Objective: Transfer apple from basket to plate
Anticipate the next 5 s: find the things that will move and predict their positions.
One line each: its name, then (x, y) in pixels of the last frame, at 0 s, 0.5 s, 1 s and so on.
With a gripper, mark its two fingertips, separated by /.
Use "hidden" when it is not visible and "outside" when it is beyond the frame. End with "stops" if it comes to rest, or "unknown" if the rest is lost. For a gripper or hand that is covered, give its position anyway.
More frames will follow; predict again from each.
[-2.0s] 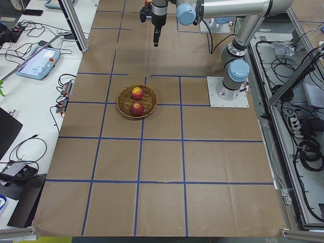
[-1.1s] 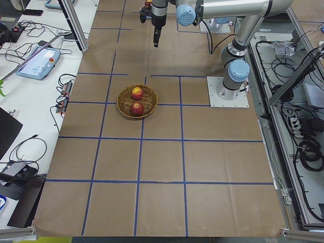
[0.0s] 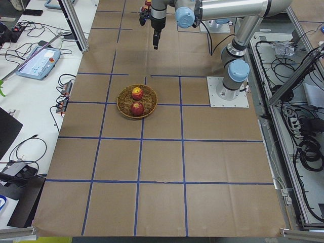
red-yellow apple: (137, 94) (137, 94) (137, 94) (137, 94) (137, 94) (137, 94) (137, 93) (137, 93) (140, 70) (143, 49) (148, 44)
robot's left gripper: (156, 49)/(158, 39) (149, 63)/(153, 53) (142, 83)/(148, 73) (137, 95)/(143, 85) (137, 98)/(144, 88) (138, 100)/(144, 90) (137, 100)/(142, 92) (135, 94)/(139, 89) (137, 71)/(139, 66) (146, 52)/(147, 47) (149, 49)/(150, 44)

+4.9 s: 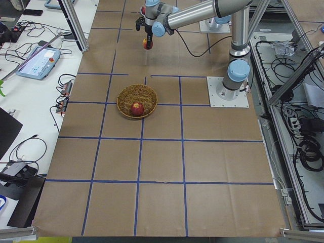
robot's left gripper: (149, 49)/(150, 44) (150, 50)/(150, 46) (150, 52)/(151, 47) (150, 52)/(151, 45) (149, 47)/(151, 39) (149, 37)/(152, 29) (156, 39)/(159, 30) (165, 37)/(168, 27) stops
robot's right gripper: outside outside outside outside outside outside outside outside (152, 18)/(154, 11) (149, 37)/(150, 30) (147, 48)/(149, 41)

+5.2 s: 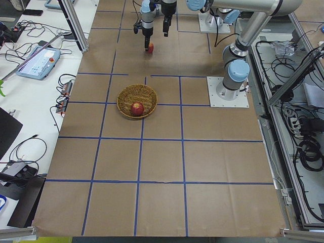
red-yellow apple: (149, 48) (148, 47) (147, 38) (146, 13) (146, 4) (148, 3) stops
robot's right gripper: (148, 50)/(149, 43) (149, 53)/(150, 45) (147, 48)/(148, 44) (145, 23)/(146, 19) outside outside outside (150, 3)/(149, 0) (150, 4)/(149, 0) (150, 1)/outside outside

